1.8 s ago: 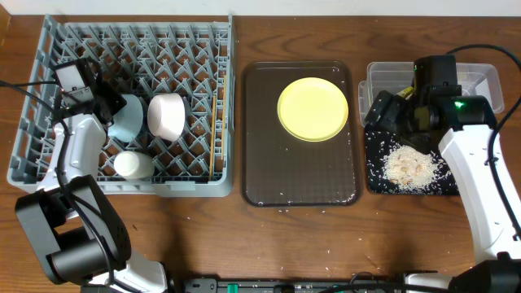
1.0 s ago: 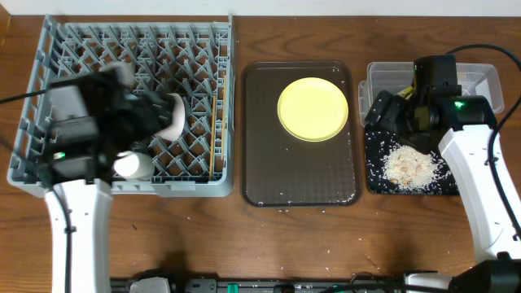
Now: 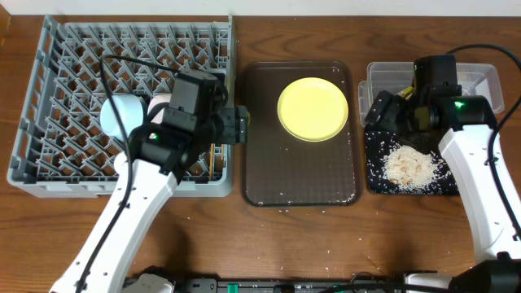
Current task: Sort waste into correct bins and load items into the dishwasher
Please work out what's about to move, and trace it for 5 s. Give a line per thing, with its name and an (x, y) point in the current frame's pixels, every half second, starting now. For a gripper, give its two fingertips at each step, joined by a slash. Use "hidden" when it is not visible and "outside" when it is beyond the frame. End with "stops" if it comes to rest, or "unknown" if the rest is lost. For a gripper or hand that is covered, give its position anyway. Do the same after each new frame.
yellow plate: (313, 109) (313, 109) (313, 109) (313, 109) (313, 109) (301, 115) (292, 119) (291, 94) (286, 100) (227, 98) (154, 91)
robot's left gripper: (214, 113)/(247, 116) (200, 108)/(236, 110) (200, 108)/(236, 110) (200, 108)/(236, 110) (200, 107)/(236, 109) (200, 107)/(236, 109) (200, 107)/(236, 109) (215, 101)/(251, 105) (237, 107)/(263, 115) (248, 110)/(250, 111) (141, 105)/(145, 106)
robot's right gripper: (370, 114)/(407, 135) (365, 108)/(399, 128) (324, 129)/(343, 141) (323, 138)/(335, 148) (326, 137)/(333, 145) (319, 133)/(329, 144) (318, 140)/(318, 140) (327, 102)/(327, 102) (332, 93)/(332, 93) (316, 99)/(324, 96) (319, 103)/(349, 95)

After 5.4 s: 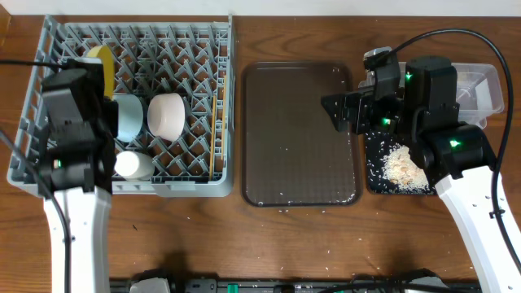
yellow plate: (96, 86) (88, 93) (81, 99) (74, 105) (72, 108) (70, 112) stops
robot's left gripper: (76, 101)/(82, 101) (75, 106)/(80, 107) (56, 101)/(61, 101) (64, 106)/(69, 107) (50, 105)/(87, 109) (22, 98)/(73, 92) (66, 92)/(120, 90) (88, 122)/(142, 123) (109, 114)/(164, 120) (105, 144)/(158, 145) (119, 159)/(166, 157)

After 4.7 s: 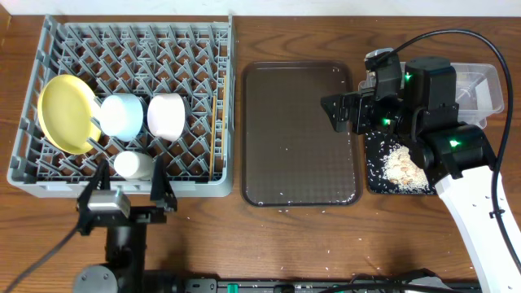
robot's left gripper: (109, 160)/(160, 160) (128, 159)/(172, 157) (136, 162)/(177, 160) (141, 167)/(181, 165) stops
robot's right gripper: (323, 101)/(361, 93) (324, 101)/(361, 93) (324, 101)/(361, 93) (324, 101)/(361, 93) (332, 104)/(372, 97) (363, 152)/(408, 140) (363, 170)/(407, 158) (360, 173)/(403, 161) stops

